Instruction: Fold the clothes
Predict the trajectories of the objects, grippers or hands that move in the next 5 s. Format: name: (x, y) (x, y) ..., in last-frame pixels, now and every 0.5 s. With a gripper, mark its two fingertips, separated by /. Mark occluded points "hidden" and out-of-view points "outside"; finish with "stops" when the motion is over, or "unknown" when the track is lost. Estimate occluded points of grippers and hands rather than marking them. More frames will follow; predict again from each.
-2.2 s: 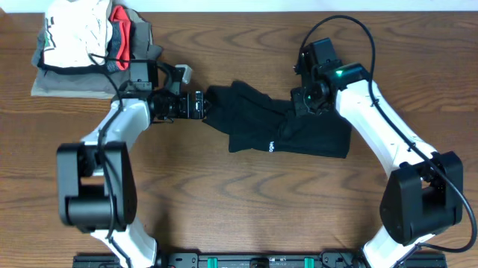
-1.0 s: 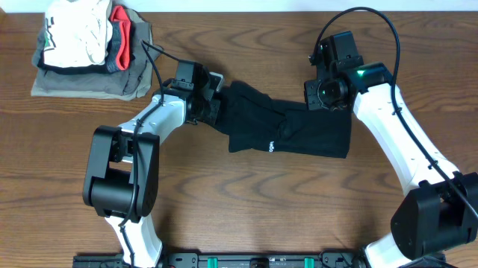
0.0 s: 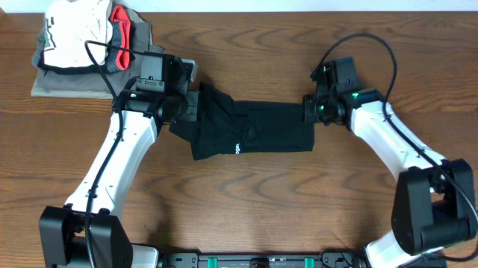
black garment with white logo: (241, 125) (243, 125) (261, 123) (268, 123) (267, 122) (266, 123) (266, 123) (266, 124) (266, 124) (270, 115) (274, 112)
robot's left gripper: (192, 102)/(193, 102) (208, 96)/(209, 96) (267, 92)/(268, 93) (297, 110)/(297, 111) (287, 95)/(316, 114) (213, 49)/(252, 57) (177, 76)/(213, 76) stops
robot's right gripper: (304, 112)/(304, 112) (304, 133)/(304, 133) (297, 127)/(297, 127) (296, 125)/(296, 125) (330, 104)/(332, 104) (310, 101)/(320, 103) (275, 126)/(285, 128) (302, 127)/(302, 127) (292, 128)/(305, 130) (302, 115)/(302, 115) (311, 110)/(311, 110)

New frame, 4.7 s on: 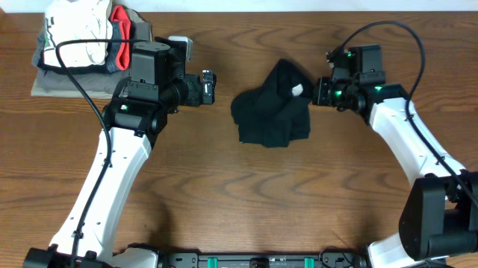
black garment with white logo: (273, 109) (275, 115) (275, 115) (275, 115) (279, 117) (248, 99) (215, 84) (208, 82) (205, 81) (200, 80) (197, 79)
robot's left gripper: (175, 76)/(212, 75) (177, 79)/(214, 78) (187, 80)/(222, 83) (264, 109)/(275, 116) (280, 122)/(281, 122) (269, 118)/(281, 120) (205, 89)/(219, 84) (205, 90)/(219, 86) (221, 67)/(239, 68) (220, 67)/(238, 67) (227, 75)/(246, 77)
robot's right gripper: (313, 89)/(313, 89) (314, 116)/(315, 116) (320, 79)/(338, 81) (338, 82)/(343, 83) (343, 83)/(345, 83) (343, 83)/(345, 84) (343, 84)/(345, 85) (343, 84)/(345, 85) (337, 83)/(351, 86) (335, 87)/(353, 90) (333, 87)/(354, 91)

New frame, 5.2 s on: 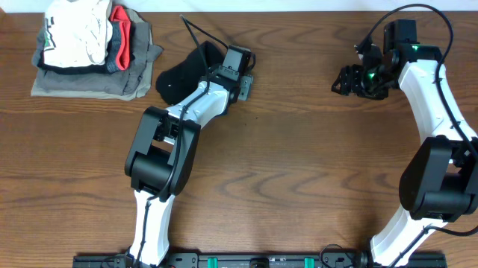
black garment with white logo: (195, 79) (181, 85) (190, 103) (187, 108) (188, 108) (188, 102) (192, 74) (129, 41) (97, 29) (77, 23) (56, 18)
robot's left gripper: (222, 78)/(241, 81) (197, 88)/(215, 97) (201, 128)/(220, 137) (203, 125)/(225, 135) (213, 115)/(234, 125) (215, 113)/(216, 114) (203, 66)/(204, 66) (126, 20)/(127, 20) outside (19, 20)/(20, 21) outside
robot's right gripper: (333, 88)/(354, 92) (333, 88)/(354, 91) (333, 86)/(355, 90) (332, 86)/(355, 90) (332, 87)/(355, 91) (332, 87)/(355, 91) (332, 90)/(355, 93) (332, 90)/(355, 93) (332, 90)/(355, 93) (324, 90)/(346, 93) (318, 87)/(341, 89)

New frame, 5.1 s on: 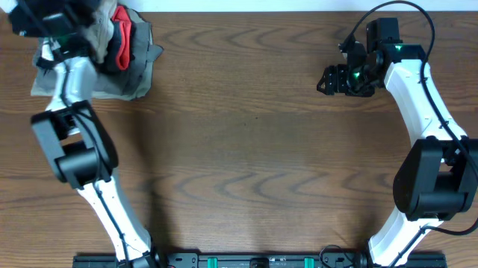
black garment with white logo: (52, 16) (65, 19) (78, 21) (84, 21) stops
robot's left gripper: outside (111, 16)/(123, 26) (100, 22)/(129, 29) outside outside (77, 27)/(78, 27) (78, 36)/(89, 30) (32, 21)/(77, 3) (17, 22)/(65, 1) stops
robot's right gripper: (318, 87)/(342, 89) (318, 87)/(342, 89) (318, 86)/(343, 88) (316, 86)/(341, 87) (316, 86)/(340, 88) (313, 88)/(337, 89) (328, 74)/(362, 71) (379, 15)/(432, 12) (394, 18)/(454, 17) (400, 36)/(461, 33) (423, 93)/outside

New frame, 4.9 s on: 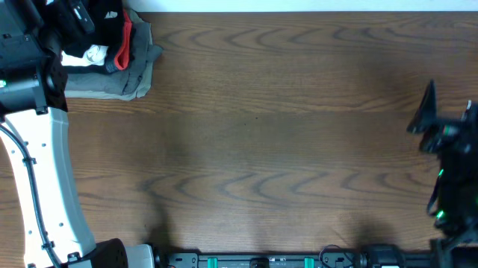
robot's left gripper: (17, 22)/(66, 1) (17, 22)/(66, 1) (17, 22)/(66, 1) (17, 22)/(66, 1) (17, 22)/(66, 1) (17, 22)/(66, 1) (17, 22)/(66, 1) (21, 31)/(70, 11) (50, 75)/(101, 58) (110, 129)/(150, 123) (120, 147)/(158, 142)
robot's right gripper: (431, 81)/outside (381, 128)/(429, 134) (364, 142)/(406, 147) (359, 146)/(400, 150) stops

